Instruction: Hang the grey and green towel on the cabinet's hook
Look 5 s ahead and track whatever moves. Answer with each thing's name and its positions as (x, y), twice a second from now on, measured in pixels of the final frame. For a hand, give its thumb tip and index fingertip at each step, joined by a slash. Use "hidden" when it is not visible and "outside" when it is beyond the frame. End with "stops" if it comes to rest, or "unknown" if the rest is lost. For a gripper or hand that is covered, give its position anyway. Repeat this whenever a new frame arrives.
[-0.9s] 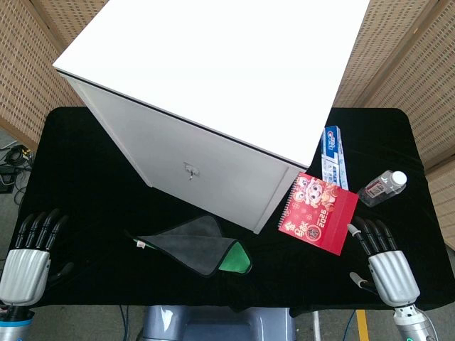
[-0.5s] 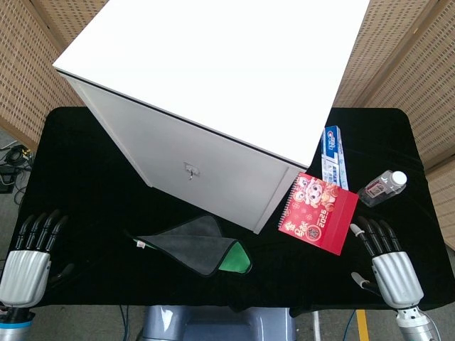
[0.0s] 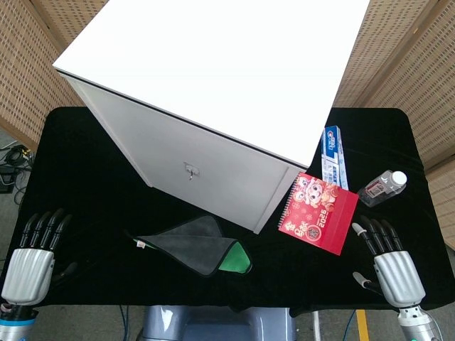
grey and green towel: (200, 247) (200, 247) (200, 247) (200, 246) (199, 245) (194, 242) (176, 236) (190, 237) (207, 238) (209, 236) (211, 232)
left robot hand: (75, 264)/(70, 215) (104, 255)/(103, 225) (134, 245)/(140, 229) (148, 245)/(156, 234) (148, 241)/(155, 232) (144, 227)/(151, 221) (141, 213)/(151, 207) (152, 211)/(164, 207) (177, 217)/(191, 214) (182, 215)/(196, 211) (185, 209)/(198, 205)
right robot hand: (355, 274)/(354, 224) (354, 274)/(353, 224) (355, 273)/(355, 223) (357, 271)/(359, 221) (358, 270)/(361, 220) (359, 269)/(364, 219) (360, 269)/(366, 219) (359, 268)/(366, 218) stops

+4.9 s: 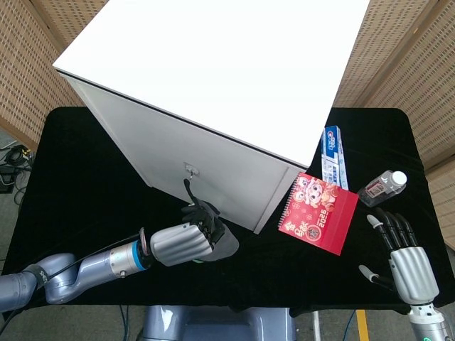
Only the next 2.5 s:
grey and green towel: (211, 232) (211, 229) (207, 227) (200, 224) stops
left robot hand: (184, 210)/(198, 206) (187, 205)/(200, 201) (182, 207)/(198, 193) (173, 210)/(203, 187) (158, 212)/(176, 198) (87, 261)/(94, 220)

